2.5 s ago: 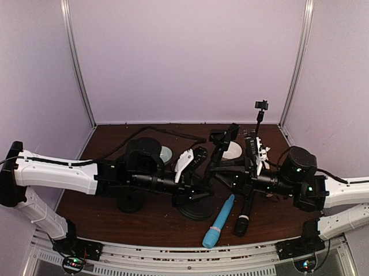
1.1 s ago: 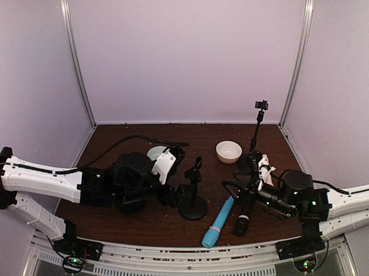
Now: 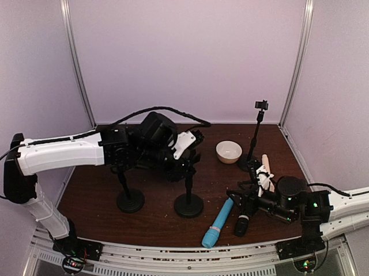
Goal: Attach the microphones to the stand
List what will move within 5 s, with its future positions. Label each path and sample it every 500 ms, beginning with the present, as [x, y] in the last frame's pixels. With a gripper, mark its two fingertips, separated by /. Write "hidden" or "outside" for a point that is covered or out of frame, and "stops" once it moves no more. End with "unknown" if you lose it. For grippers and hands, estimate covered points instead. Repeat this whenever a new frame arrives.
blue microphone: [218, 223] [218, 223] [218, 223] [218, 223] [218, 223] hidden hidden [210, 218] hidden [203, 205] [210, 184]
robot's left gripper: [187, 163]/[193, 172] [184, 165]/[186, 186] [165, 133]/[172, 163] [149, 124]/[163, 152] [145, 118]/[160, 146] [145, 119]/[161, 147] [146, 122]/[161, 150] [146, 122]/[161, 150] [145, 122]/[160, 150] [143, 122]/[153, 148] [178, 176]/[183, 204]
robot's right gripper: [228, 191]/[238, 184] [229, 195]/[239, 187] [233, 205]/[244, 196] [215, 224]/[224, 206] [220, 242]/[220, 220] [201, 236]/[199, 218] [191, 231]/[189, 215] [193, 230]/[191, 217] [189, 222]/[187, 209] [196, 209]/[196, 195] [204, 176]/[208, 162]

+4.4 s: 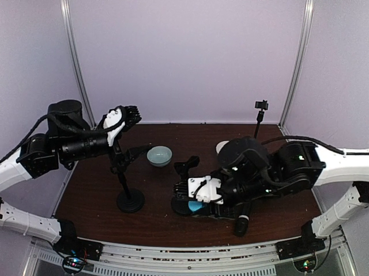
blue microphone: [202, 208] [209, 187] [208, 181] [206, 180] [201, 174] [192, 161] [188, 156] [185, 155] [185, 154] [192, 151] [222, 144]
robot's left gripper: [141, 121]/[152, 147] [173, 172]/[177, 201] [202, 171]/[209, 193] [209, 168]/[215, 181] [207, 166]/[212, 179] [193, 144]/[196, 158] [187, 140]/[193, 147] [183, 137]/[189, 143] [184, 138]/[190, 144] [183, 137]/[190, 143] [166, 147]/[182, 170]
robot's right gripper: [193, 211]/[192, 197] [203, 179]/[207, 165] [204, 169]/[209, 155] [203, 168]/[206, 155] [224, 177]/[231, 151] [205, 205]/[209, 183] [186, 197]/[194, 178] [188, 189]/[193, 179] [188, 189]/[194, 177] [189, 185]/[195, 176] [221, 175]/[226, 166]

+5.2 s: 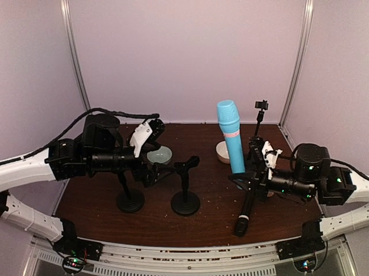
blue microphone: [232, 141] [237, 137] [234, 137] [230, 138] [228, 139] [216, 150] [209, 155] [197, 164] [195, 166] [190, 156] [181, 129]
black stand with spring clip: [185, 189] [185, 189] [185, 189] [185, 189] [186, 189] [189, 193] [195, 197] [197, 198] [191, 203] [188, 196] [182, 166]
robot's left gripper: [161, 148]/[175, 171] [176, 155]/[184, 179] [183, 158]/[190, 178] [181, 160]/[187, 175] [181, 168]/[183, 175] [184, 174]/[184, 182] [187, 176]/[187, 184] [188, 175]/[188, 183] [187, 160]/[188, 178] [166, 133]/[177, 159] [137, 123]/[157, 143]
robot's right gripper: [230, 175]/[234, 167] [239, 167]/[244, 161] [235, 166]/[240, 160] [232, 168]/[237, 163] [230, 167]/[235, 162] [218, 178]/[222, 171] [210, 184]/[212, 177] [199, 193]/[201, 186] [199, 195]/[201, 187] [196, 186]/[199, 179] [184, 149]/[189, 144]

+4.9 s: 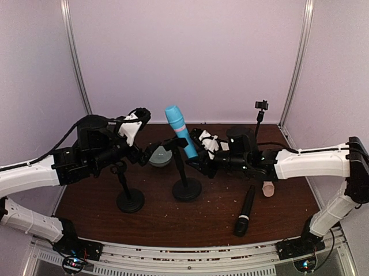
blue microphone: [182, 134] [178, 113] [181, 113] [191, 119] [197, 122] stops
black microphone: [245, 212] [245, 212] [245, 212] [245, 212] [245, 212] [245, 212] [237, 216] [228, 220] [220, 222] [214, 221] [214, 213]
black stand with spring clip: [182, 172] [180, 149] [183, 145] [187, 147] stops
robot's left gripper: [140, 122]/[160, 143] [124, 115]/[146, 133] [115, 114]/[138, 130] [116, 114]/[138, 130] [123, 120]/[144, 137] [156, 143]/[169, 162] [177, 140]/[189, 157] [176, 141]/[188, 159] [201, 182]/[202, 207] [207, 210]/[202, 230] [206, 216]/[202, 224]
robot's right gripper: [188, 160]/[192, 153] [185, 137]/[190, 132] [187, 134]/[193, 130] [191, 139]/[205, 131] [203, 148]/[221, 141] [235, 190]/[251, 187] [235, 215]/[251, 210] [224, 230]/[234, 223] [226, 230]/[232, 224] [221, 232]/[225, 226] [217, 240]/[222, 231]

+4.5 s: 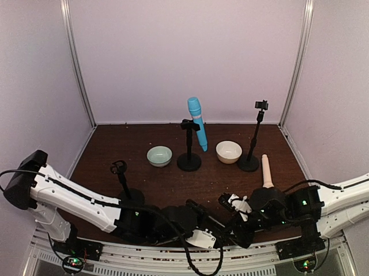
black microphone: [213, 221] [214, 212] [214, 203] [214, 195] [210, 197] [211, 190] [218, 185] [224, 183] [223, 180] [222, 181] [227, 173]
robot's left gripper: [208, 212]/[202, 230] [206, 216]/[203, 223] [198, 203]/[199, 213] [200, 200]/[202, 210] [195, 202]/[197, 212] [180, 185]/[189, 203] [122, 147]/[140, 161] [107, 160]/[127, 171] [111, 175]/[128, 182] [113, 170]/[125, 174] [126, 173]/[130, 174]
robot's right gripper: [221, 233]/[225, 227] [216, 240]/[223, 229] [237, 201]/[244, 183] [216, 199]/[226, 180] [216, 200]/[222, 189] [219, 191]/[225, 182] [228, 185]/[235, 178] [230, 183]/[237, 176] [231, 179]/[238, 172] [227, 180]/[235, 173] [235, 172]/[242, 166]

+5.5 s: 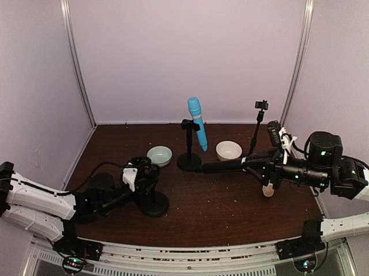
black microphone: [234, 164] [221, 159] [215, 157] [210, 162] [207, 163] [208, 160] [202, 163] [198, 165] [193, 162] [186, 163] [183, 165]
black stand with ring holder: [153, 194] [164, 193] [167, 193] [167, 193] [167, 193] [167, 193] [167, 193] [167, 193] [167, 193] [166, 191] [165, 190]
robot's left gripper: [153, 176]/[156, 179] [168, 175]/[172, 179] [169, 175]/[173, 178] [169, 175]/[173, 178] [169, 175]/[173, 178] [169, 175]/[173, 178] [169, 175]/[173, 178] [170, 175]/[173, 178] [168, 174]/[172, 178] [167, 174]/[171, 176] [164, 173]/[169, 176]
robot's right gripper: [244, 164]/[250, 157] [231, 154]/[238, 147] [223, 158]/[229, 150] [220, 160]/[227, 151] [214, 163]/[220, 154] [217, 158]/[224, 149] [212, 162]/[219, 153] [207, 168]/[213, 157] [199, 163]/[207, 154] [192, 167]/[201, 159] [188, 175]/[196, 166]

